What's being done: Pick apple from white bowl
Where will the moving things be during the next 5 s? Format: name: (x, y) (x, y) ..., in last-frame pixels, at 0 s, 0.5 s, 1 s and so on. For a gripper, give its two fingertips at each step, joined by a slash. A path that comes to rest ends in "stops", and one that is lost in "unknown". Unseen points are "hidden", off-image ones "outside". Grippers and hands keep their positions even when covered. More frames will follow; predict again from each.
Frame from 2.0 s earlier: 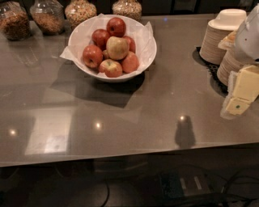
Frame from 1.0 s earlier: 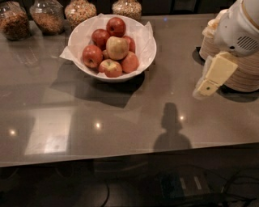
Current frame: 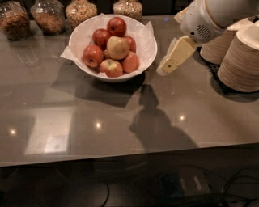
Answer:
robot gripper: (160, 72)/(176, 17) (146, 69)/(160, 18) (132, 65)/(144, 19) (126, 66)/(137, 21) (121, 65)/(132, 23) (116, 64)/(125, 22) (113, 64)/(122, 28) (113, 63)/(120, 34) (115, 62)/(121, 37) (115, 60)/(121, 38) (116, 58)/(122, 35)

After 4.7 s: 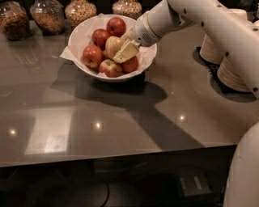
yellow-red apple: (117, 48) (117, 46) (119, 43) (119, 43) (117, 46) (118, 44) (117, 47) stops
robot gripper: (115, 60)/(121, 38) (116, 57)/(123, 34) (118, 54)/(126, 30) (121, 50)/(129, 29) (125, 41)/(129, 31) (127, 38)/(130, 31) (127, 38)/(130, 30) (127, 42)/(132, 27) (125, 54)/(137, 16) (121, 52)/(132, 19) (117, 52)/(125, 24)

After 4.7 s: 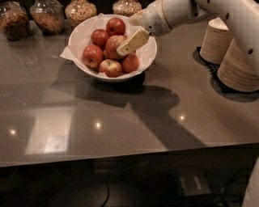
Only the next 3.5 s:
robot gripper: (119, 52)/(130, 20) (116, 51)/(123, 26) (114, 55)/(120, 30) (111, 58)/(117, 34) (109, 58)/(116, 35) (110, 58)/(116, 35) (111, 57)/(118, 34) (111, 56)/(119, 33)

